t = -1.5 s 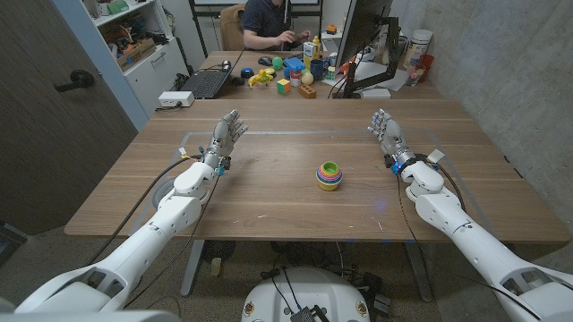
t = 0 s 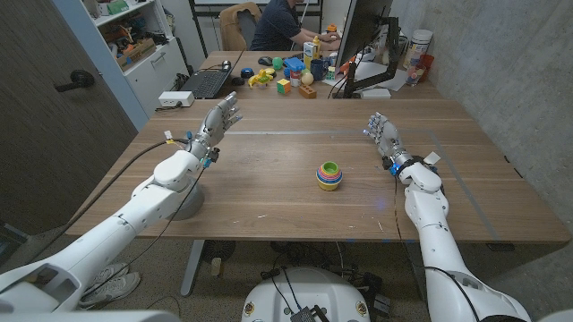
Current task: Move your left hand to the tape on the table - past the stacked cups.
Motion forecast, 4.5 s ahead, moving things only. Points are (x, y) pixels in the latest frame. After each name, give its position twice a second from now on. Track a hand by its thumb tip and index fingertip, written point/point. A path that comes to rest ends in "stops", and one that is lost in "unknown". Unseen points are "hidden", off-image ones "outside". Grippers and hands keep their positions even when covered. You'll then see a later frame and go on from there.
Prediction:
left robot hand: (242, 116)/(235, 92) (234, 112)/(232, 88) (232, 103)/(233, 89) (232, 120)/(234, 102) (232, 143)/(234, 118) (217, 167)/(222, 137) (205, 190)/(214, 156) (201, 205)/(208, 171) (196, 208)/(202, 174) (194, 208)/(200, 175)
right robot hand: (364, 131)/(376, 114) (361, 132)/(373, 114) (359, 133)/(370, 115) (355, 134)/(366, 116) (351, 134)/(362, 116) (348, 133)/(359, 115) stops

